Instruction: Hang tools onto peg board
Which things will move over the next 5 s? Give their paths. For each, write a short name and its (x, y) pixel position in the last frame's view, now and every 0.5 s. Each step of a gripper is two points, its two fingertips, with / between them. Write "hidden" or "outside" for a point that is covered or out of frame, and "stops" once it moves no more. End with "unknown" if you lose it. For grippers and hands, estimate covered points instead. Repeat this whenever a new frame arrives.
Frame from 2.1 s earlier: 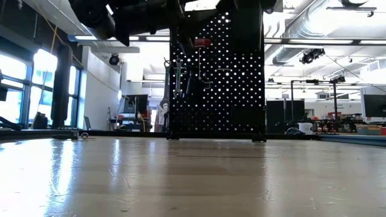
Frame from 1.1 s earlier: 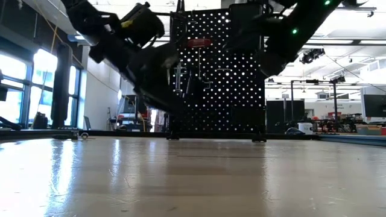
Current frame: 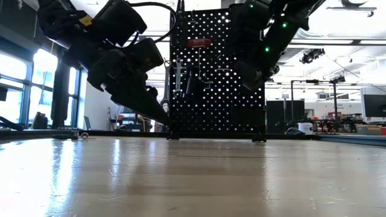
robot's left gripper: (169, 123)/(164, 119) (169, 123)/(164, 119) (158, 132)/(155, 132) (135, 109)/(137, 111) (108, 95)/(113, 96) (105, 89)/(111, 90) (98, 92)/(103, 94) (101, 92)/(107, 94) (115, 99)/(121, 98) (104, 107)/(112, 104) (92, 116)/(100, 115)
robot's right gripper: (241, 101)/(243, 100) (240, 101)/(245, 99) (238, 99)/(243, 96) (237, 95)/(241, 92) (245, 93)/(246, 90) (259, 95)/(258, 91) (265, 92)/(264, 88) (266, 90)/(266, 86) (263, 92)/(263, 87) (246, 84)/(247, 80) (243, 113)/(241, 112)

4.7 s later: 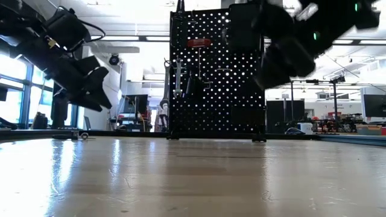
small metal socket: (75, 134) (75, 134) (75, 134) hidden hidden hidden hidden (132, 84) (166, 40) (194, 24) (204, 21)
robot's left gripper: (103, 109)/(111, 106) (91, 115)/(98, 115) (81, 113)/(88, 114) (71, 127)/(78, 130) (69, 132)/(77, 134) (76, 138)/(78, 138) (83, 128)/(85, 128) (128, 91)/(130, 89) (166, 43)/(165, 37) (194, 28)/(191, 21) (212, 20)/(210, 12)
robot's right gripper: (238, 99)/(239, 96) (242, 111)/(240, 111) (239, 109)/(237, 109) (241, 109)/(238, 110) (241, 109)/(238, 109) (241, 108)/(237, 109) (240, 108)/(237, 109) (230, 76)/(224, 76) (206, 31)/(203, 29) (203, 20)/(199, 20) (207, 29)/(202, 29)

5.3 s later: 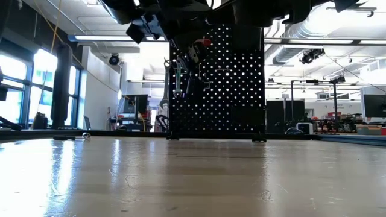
small metal socket: (209, 20) (210, 22) (213, 28) (236, 33) (254, 66) (250, 81) (246, 95) hidden hidden hidden hidden
robot's left gripper: (213, 21)/(211, 13) (214, 24)/(212, 15) (218, 30)/(213, 9) (203, 38)/(199, 19) (166, 97)/(164, 89) (145, 124)/(140, 118) (138, 127)/(130, 123) (116, 135)/(108, 137) (100, 116)/(101, 118) (92, 113)/(98, 114) (85, 122)/(92, 124)
robot's right gripper: (206, 30)/(203, 30) (206, 31)/(203, 30) (210, 36)/(209, 34) (233, 45)/(233, 43) (253, 75)/(255, 73) (249, 90)/(252, 89) (244, 109)/(247, 107) (241, 109)/(245, 106) (237, 109)/(242, 108) (226, 98)/(229, 99) (229, 91)/(229, 93)

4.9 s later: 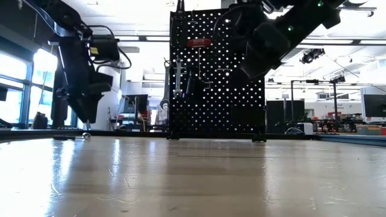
shiny round metal socket: (86, 136) (86, 136) (86, 136) (88, 136) (119, 125) (162, 84) (191, 38) (198, 21) (206, 4) (208, 1) (209, 1)
robot's left gripper: (86, 120)/(93, 121) (84, 133)/(90, 135) (84, 138)/(88, 139) (87, 137)/(90, 138) (117, 126)/(119, 125) (165, 92)/(166, 86) (198, 29)/(196, 18) (210, 4)/outside outside outside (213, 0)/outside
robot's right gripper: (228, 92)/(229, 94) (230, 89)/(231, 92) (230, 89)/(231, 91) (230, 89)/(231, 91) (243, 103)/(245, 103) (257, 100)/(258, 96) (239, 51)/(240, 47) outside outside outside outside

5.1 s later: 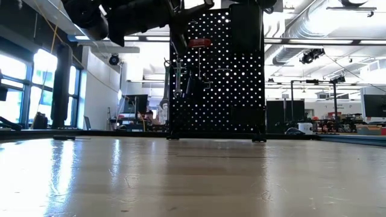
shiny round metal socket: (209, 1) hidden hidden hidden hidden (250, 28) (258, 80) (250, 88) (245, 94) (244, 96) hidden
robot's left gripper: (213, 0)/outside (214, 5)/outside (214, 6)/outside (214, 6)/outside (214, 7)/outside (213, 23)/(208, 4) (196, 73)/(191, 60) (193, 75)/(187, 63) (188, 79)/(182, 68) (184, 88)/(177, 79) (177, 97)/(171, 90)
robot's right gripper: outside (190, 8)/(192, 4) (194, 12)/(197, 8) (201, 12)/(202, 10) (206, 14)/(207, 12) (242, 40)/(243, 38) (257, 88)/(258, 86) (244, 95)/(246, 94) (241, 101)/(243, 100) (238, 103)/(242, 102) (234, 103)/(241, 102)

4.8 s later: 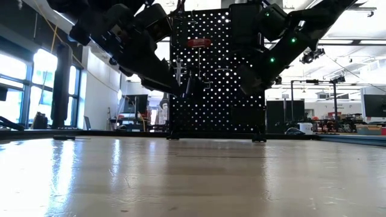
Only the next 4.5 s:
robot's left gripper: (181, 93)/(175, 85) (178, 97)/(172, 89) (178, 97)/(172, 89) (178, 97)/(172, 89) (179, 96)/(173, 88) (179, 96)/(173, 88) (179, 96)/(173, 88) (191, 81)/(188, 69) (162, 111)/(161, 110) (120, 111)/(121, 112)
robot's right gripper: (236, 103)/(242, 102) (233, 102)/(239, 101) (233, 96)/(237, 96) (231, 84)/(235, 86) (221, 93)/(226, 95) (217, 88)/(222, 90) (217, 88)/(222, 90) (218, 89)/(223, 90) (221, 92)/(224, 93) (222, 94)/(225, 95)

